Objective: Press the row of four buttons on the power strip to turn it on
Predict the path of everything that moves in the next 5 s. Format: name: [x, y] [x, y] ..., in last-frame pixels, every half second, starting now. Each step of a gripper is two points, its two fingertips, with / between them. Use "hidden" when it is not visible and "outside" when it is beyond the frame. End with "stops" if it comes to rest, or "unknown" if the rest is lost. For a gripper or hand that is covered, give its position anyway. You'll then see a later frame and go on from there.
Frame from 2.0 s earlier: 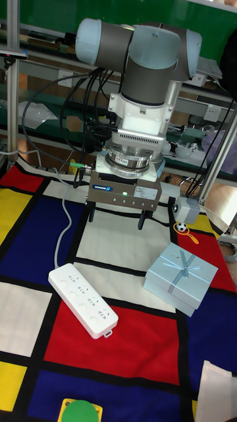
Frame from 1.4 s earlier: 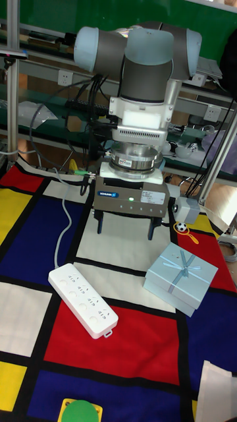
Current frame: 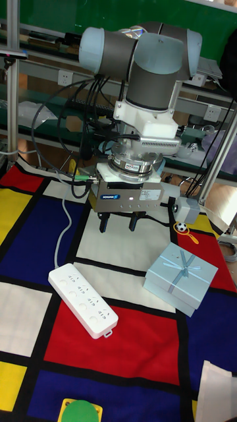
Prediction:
robot gripper: [103, 232]/[132, 230] [109, 233]/[126, 232] [116, 234]/[121, 234] [118, 236]/[124, 235] [123, 229]/[129, 227] [122, 226]/[131, 223] [120, 226]/[132, 223] [114, 227]/[132, 222] [113, 228]/[129, 223] [116, 230]/[132, 224] [107, 242]/[123, 234]

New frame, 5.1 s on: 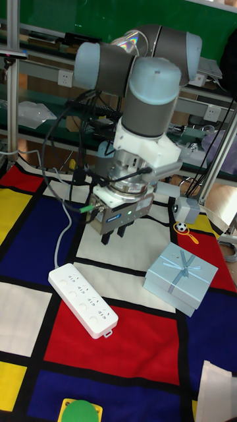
robot gripper: [105, 244]/[121, 237] [94, 262]/[111, 254] [82, 282]/[99, 272] [83, 286]/[101, 277] [87, 291]/[105, 281] [87, 293]/[106, 283] [84, 294]/[102, 284] [76, 295]/[94, 285] [70, 295]/[88, 286] [68, 293]/[88, 283] [66, 291]/[88, 280]

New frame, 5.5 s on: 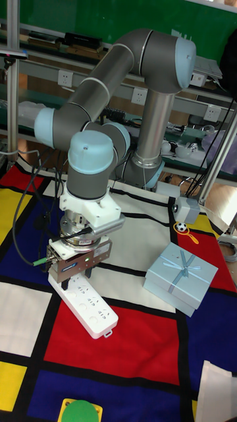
robot gripper: [64, 289]/[88, 277] [70, 290]/[89, 280] [70, 287]/[90, 277] [68, 282]/[91, 272] [67, 281]/[91, 271] [66, 283]/[90, 272] [65, 284]/[89, 274] stops

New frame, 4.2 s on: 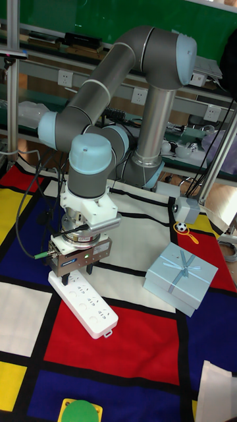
robot gripper: [65, 285]/[89, 274] [64, 285]/[89, 274] [64, 284]/[88, 274] [63, 285]/[88, 274] [63, 285]/[88, 274] [64, 285]/[88, 274] [63, 284]/[88, 274] [66, 282]/[91, 272] [69, 282]/[94, 272] [71, 288]/[96, 278] [73, 294]/[98, 283]

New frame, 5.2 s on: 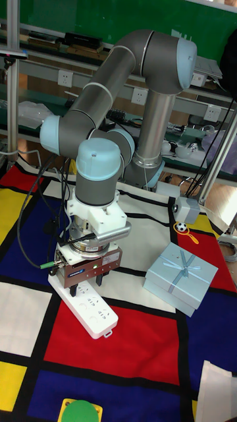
robot gripper: [73, 296]/[99, 286] [74, 296]/[100, 286] [74, 296]/[100, 286] [74, 297]/[100, 287] [74, 297]/[99, 287] [75, 297]/[100, 286] [76, 296]/[102, 286] [76, 296]/[102, 286] [74, 296]/[100, 286] [74, 297]/[100, 286] [76, 299]/[102, 289]

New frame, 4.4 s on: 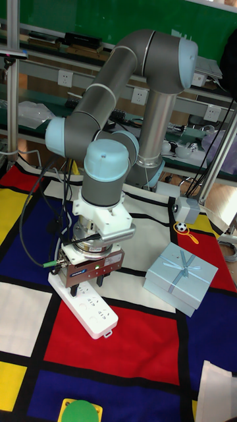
robot gripper: [74, 296]/[100, 286] [75, 299]/[102, 289] [77, 302]/[104, 292] [79, 305]/[106, 294] [81, 309]/[108, 299] [83, 309]/[109, 299] stops

